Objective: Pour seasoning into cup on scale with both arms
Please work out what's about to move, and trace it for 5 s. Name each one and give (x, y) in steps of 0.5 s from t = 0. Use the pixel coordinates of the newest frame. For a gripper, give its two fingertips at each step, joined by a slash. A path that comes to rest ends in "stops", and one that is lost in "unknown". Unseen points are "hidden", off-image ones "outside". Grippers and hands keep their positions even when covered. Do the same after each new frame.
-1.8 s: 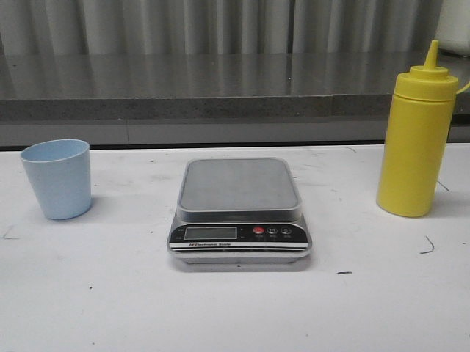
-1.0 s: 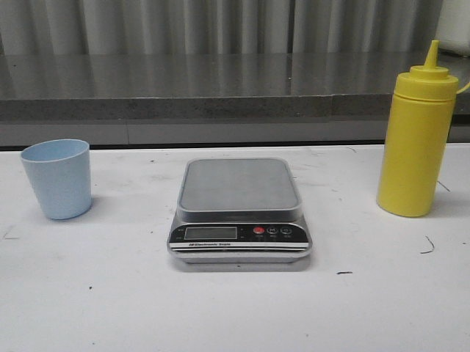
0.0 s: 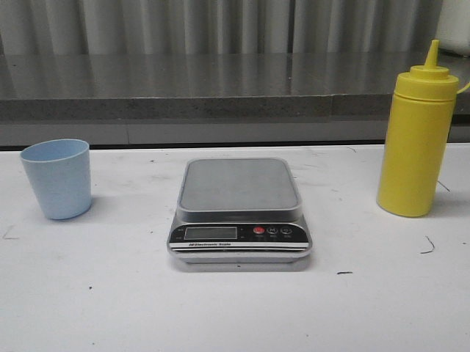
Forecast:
light blue cup: (59, 179) (59, 179) (59, 179) (59, 178) (60, 178) (61, 177) (157, 111) (229, 120) (228, 148) stops
robot's left gripper: outside outside outside outside/(10, 136) (24, 185)/(55, 186) (48, 193)/(50, 193) (142, 108)/(144, 108) (216, 137)/(218, 137) (213, 157)/(217, 158) (200, 140)/(232, 143) (126, 30)/(166, 31)

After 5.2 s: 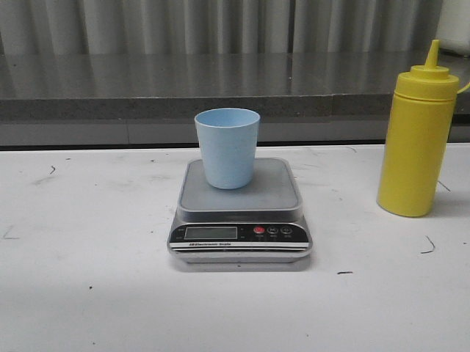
yellow squeeze bottle: (416, 138) (416, 138) (416, 138) (416, 138) (416, 138) (416, 138) (415, 137) (410, 133) (405, 129) (393, 98) (377, 57)
robot's left gripper: (58, 11)/(102, 12) outside outside stops
robot's right gripper: outside outside outside outside outside outside (436, 206)/outside (403, 193)/(451, 195) (411, 184)/(451, 186) (403, 160)/(438, 144) (397, 147)/(406, 111)

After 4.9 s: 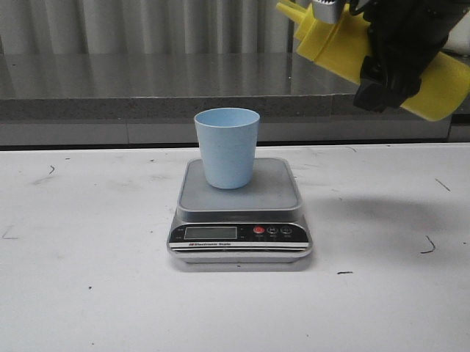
yellow squeeze bottle: (381, 62) (354, 35) (324, 26) (363, 27) (410, 29) (455, 47) (455, 90) (429, 113) (413, 126) (412, 133) (412, 135)
robot's right gripper: (396, 153)/(408, 118) (376, 118)/(369, 78) (357, 96)/(338, 60) (352, 99)/(333, 64) (387, 112)/(402, 73) outside (455, 166)/outside (425, 185)/(463, 180) (407, 187)/(442, 182) (405, 193)/(446, 186) (439, 221)/outside

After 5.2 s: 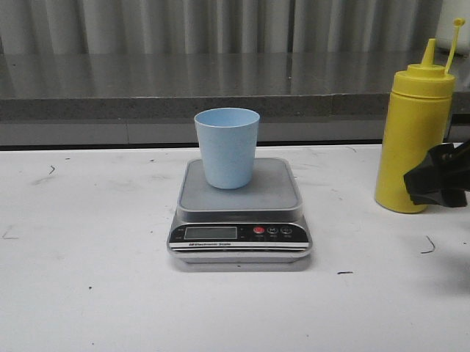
robot's right gripper: (457, 233)/outside outside outside outside outside outside outside outside outside outside outside

